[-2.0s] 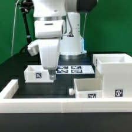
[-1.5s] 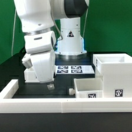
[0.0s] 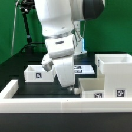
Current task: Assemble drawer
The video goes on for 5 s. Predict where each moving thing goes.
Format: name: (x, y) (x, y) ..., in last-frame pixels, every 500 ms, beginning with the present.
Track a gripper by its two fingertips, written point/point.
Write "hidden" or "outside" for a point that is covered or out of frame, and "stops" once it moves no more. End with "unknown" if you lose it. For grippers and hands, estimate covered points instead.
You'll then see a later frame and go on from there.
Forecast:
white lower drawer with knob: (95, 91) (104, 90) (111, 90) stops
gripper: (71, 90)/(70, 81) (81, 91)/(79, 81) (88, 91)/(86, 80) (85, 91)/(84, 80) (63, 82)/(66, 72) (58, 73)/(63, 65) (58, 74)/(63, 65) (54, 69)/(67, 63) (54, 69)/(67, 63) (54, 69)/(67, 63) (46, 66)/(62, 62)

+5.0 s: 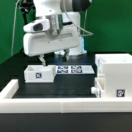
gripper: (46, 66)/(62, 62) (46, 66)/(63, 62) (44, 66)/(62, 65) (45, 69)/(62, 68) (52, 72)/(69, 71) (42, 74)/(59, 73) (42, 74)/(59, 73) (50, 75)/(66, 74) (48, 75)/(65, 74) (51, 75)/(58, 74) (54, 75)/(56, 74)

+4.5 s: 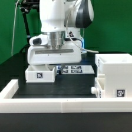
white upper drawer with knob: (41, 74) (42, 74) (42, 74) (50, 66) (52, 65) (58, 66) (61, 66) (62, 66) (66, 68) (70, 70) (73, 71)
gripper: (51, 75)/(58, 74) (54, 75)/(56, 74) (54, 75)/(56, 74) (62, 66)/(63, 66) (62, 65)/(63, 65) (61, 64)/(61, 64) (60, 64)/(60, 64) (56, 65)/(56, 65) (55, 66)/(55, 65) (62, 68)/(62, 68) (64, 70)/(64, 69)

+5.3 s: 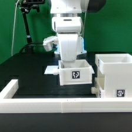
white upper drawer with knob: (75, 72) (80, 75) (85, 77) (85, 77) (87, 78) (89, 78) (91, 78) (92, 78) stops
gripper: (66, 70)/(66, 70) (72, 74)/(72, 73) (78, 75)/(78, 74) (78, 75)/(78, 74) (80, 74)/(79, 74) (81, 75)/(81, 74) (83, 75)/(83, 75) (83, 75)/(83, 75) (83, 75)/(83, 74) (85, 73)/(83, 67) (76, 60)/(74, 55)

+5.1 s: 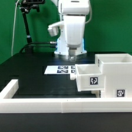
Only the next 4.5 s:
white upper drawer with knob: (92, 78) (92, 78) (92, 78) (93, 77) (96, 77) (100, 77) (105, 77) (110, 77) (113, 77) (113, 77)
gripper: (71, 61)/(70, 56) (60, 64)/(60, 59) (51, 70)/(51, 63) (60, 75)/(60, 67) (71, 76)/(72, 67) (72, 77)/(73, 68) (79, 77)/(79, 68) (89, 76)/(90, 67) (81, 72)/(83, 64) (76, 61)/(81, 54)

